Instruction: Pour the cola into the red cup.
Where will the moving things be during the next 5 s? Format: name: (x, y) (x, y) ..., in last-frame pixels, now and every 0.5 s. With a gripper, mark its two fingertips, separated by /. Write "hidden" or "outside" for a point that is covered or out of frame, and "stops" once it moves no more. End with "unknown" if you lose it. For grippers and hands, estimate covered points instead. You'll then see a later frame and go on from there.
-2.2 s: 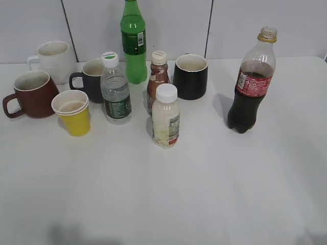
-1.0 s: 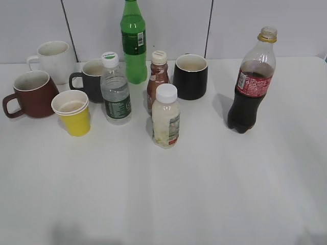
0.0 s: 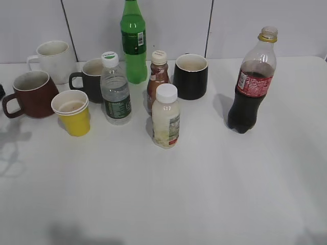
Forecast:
dark red mug: (34, 94) (34, 94) (34, 94) (34, 94) (35, 94) (19, 53) (3, 17) (5, 18) (8, 20) (19, 18) (40, 31)
robot's left gripper: outside outside/(11, 122) outside/(10, 107) outside/(11, 99) (10, 97)/(13, 97) outside outside outside outside outside outside
robot's right gripper: outside outside outside outside outside outside outside outside (258, 99)/(290, 93) (237, 102)/(265, 98) (228, 80)/(247, 77)

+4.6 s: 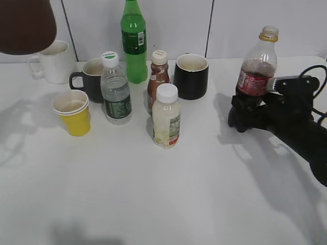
dark red mug: (21, 18) (43, 33) (82, 59) (121, 84) (160, 110) (160, 113) (123, 87) (77, 55) (31, 23) (24, 38) (30, 67)
cola bottle with red label: (253, 82) (250, 77) (244, 72) (238, 67) (232, 62) (234, 60) (244, 53) (256, 44) (269, 35) (269, 35) (264, 39)
robot's left gripper: outside (2, 9)/(5, 11) (79, 48)/(82, 50) (120, 72)/(122, 74) (135, 82)/(137, 84) (135, 84)/(137, 86) (135, 83)/(137, 85) (133, 68)/(135, 70) (7, 0)/(10, 1) outside (8, 82)/(10, 82)
robot's right gripper: (235, 100)/(262, 95) (229, 80)/(248, 76) (223, 66)/(242, 46) (218, 67)/(230, 39) (221, 67)/(228, 38) (224, 61)/(228, 32) (222, 53)/(226, 23) (206, 65)/(218, 36) (234, 30)/(257, 20) (235, 47)/(257, 38) (234, 40)/(256, 32)

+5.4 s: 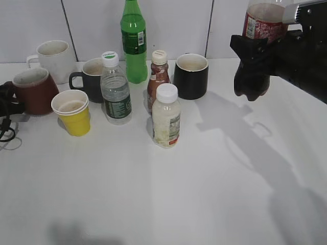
cola bottle with red label: (261, 42) (259, 46) (258, 56) (255, 76) (254, 88) stops
robot's left gripper: (11, 87)/(14, 87) (8, 99)/(19, 100) outside/(5, 102) outside outside outside outside outside stops
robot's right gripper: (233, 38)/(255, 32) (233, 38)/(255, 32) (230, 65)/(251, 61) (228, 87)/(247, 83) (229, 93)/(252, 89) (233, 72)/(260, 66) outside outside outside stops

